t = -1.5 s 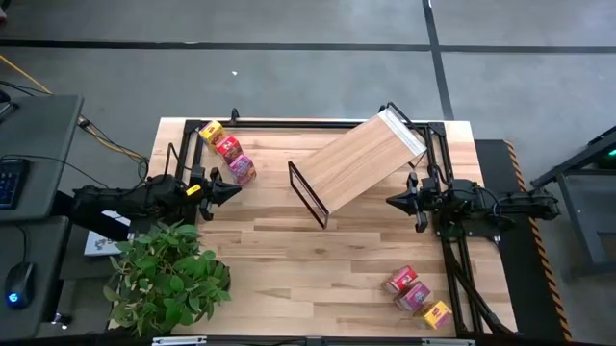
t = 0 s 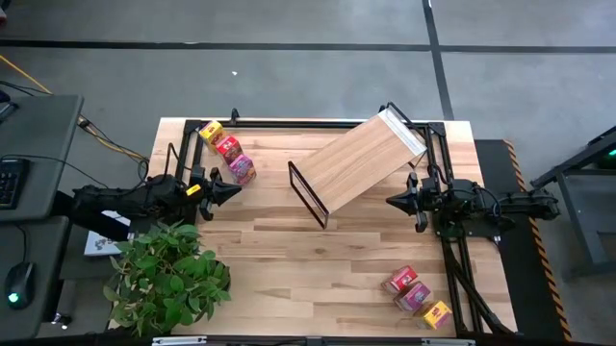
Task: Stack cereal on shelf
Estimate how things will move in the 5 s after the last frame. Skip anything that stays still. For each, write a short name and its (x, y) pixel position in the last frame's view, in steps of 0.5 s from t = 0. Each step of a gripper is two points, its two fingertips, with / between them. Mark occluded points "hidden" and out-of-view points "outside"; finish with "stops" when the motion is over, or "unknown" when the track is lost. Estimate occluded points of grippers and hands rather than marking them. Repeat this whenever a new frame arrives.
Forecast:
robot's right gripper: (386, 201)/(386, 201) (386, 201)/(386, 201) (386, 201)/(386, 201) (386, 201)/(386, 201) (386, 201)/(386, 201) (409, 184)/(409, 184) (369, 202)/(369, 201) (374, 236)/(376, 228) (408, 276)/(415, 269) (406, 293)/(413, 286) (405, 288)/(406, 288)

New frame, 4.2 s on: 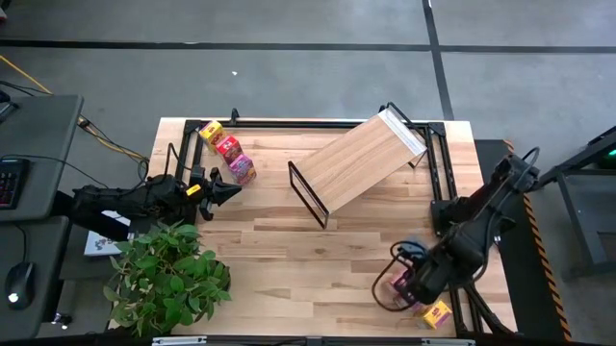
robot's right gripper: (409, 284)/(417, 277) (406, 293)/(410, 288) (407, 289)/(407, 289) (408, 289)/(408, 289) (409, 286)/(409, 286) (410, 287)/(410, 287) (409, 282)/(409, 282) (415, 284)/(415, 284) (400, 272)/(400, 272) (393, 283)/(398, 264) (400, 290)/(399, 264)

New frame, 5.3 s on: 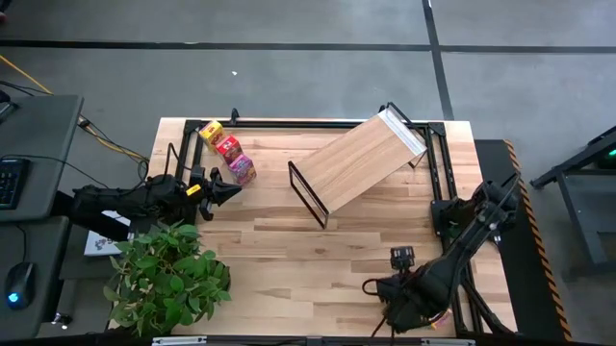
red cereal box: hidden (400, 281) (400, 281) (400, 281) (401, 279) (401, 277) (401, 275) hidden (344, 189) (347, 128) hidden
robot's right gripper: (402, 297)/(397, 271) (401, 294)/(393, 270) (400, 294)/(392, 270) (402, 295)/(394, 271) (407, 292)/(399, 268) (401, 290)/(394, 267) (397, 285)/(393, 268) (380, 265)/(378, 257) (346, 189)/(348, 181) (363, 118)/(369, 113) (376, 106)/(382, 102)

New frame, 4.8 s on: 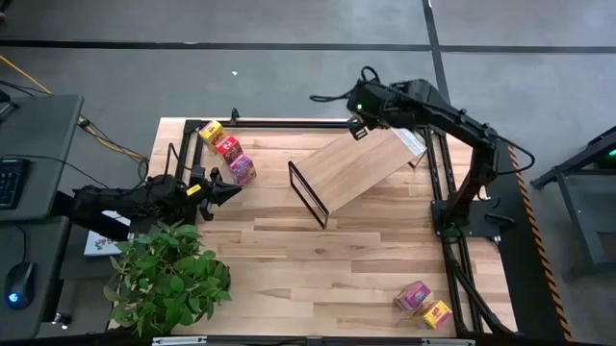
red cereal box: hidden (378, 111) (378, 109) (380, 112) (386, 124) (383, 123) (379, 119) stops
robot's right gripper: (369, 113)/(375, 109) (379, 108)/(383, 102) (384, 106)/(384, 98) (379, 110)/(378, 103) (390, 126)/(388, 120) (384, 124)/(382, 119) (377, 120)/(375, 115) (381, 119)/(379, 114) (382, 124)/(379, 110) (382, 122)/(377, 105) (374, 121)/(374, 102)

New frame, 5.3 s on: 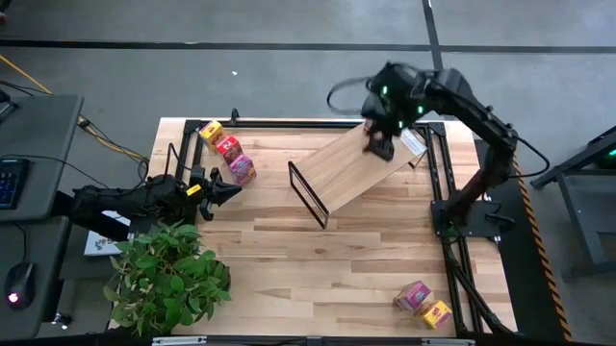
robot's left gripper: (242, 189)/(242, 189) (242, 189)/(242, 189) (242, 189)/(242, 189) (239, 182)/(239, 182) (233, 153)/(237, 158) (227, 139)/(237, 145) (225, 137)/(235, 143) stops
robot's right gripper: (362, 154)/(365, 139) (386, 221)/(389, 204) (360, 237)/(359, 219) (356, 228)/(357, 208) stops

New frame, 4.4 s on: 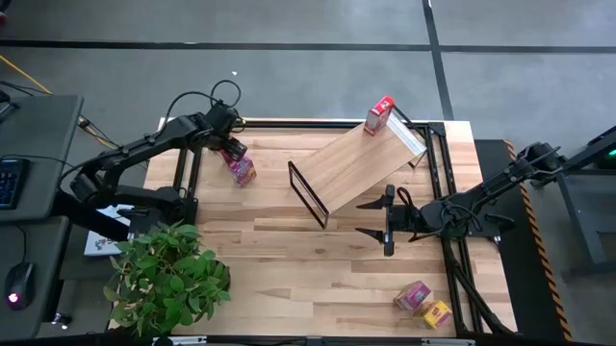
red cereal box: (229, 150) (229, 150) (229, 150) (232, 150) (234, 148) (233, 147) (233, 147) (233, 147) (233, 147) (233, 147) (247, 138)

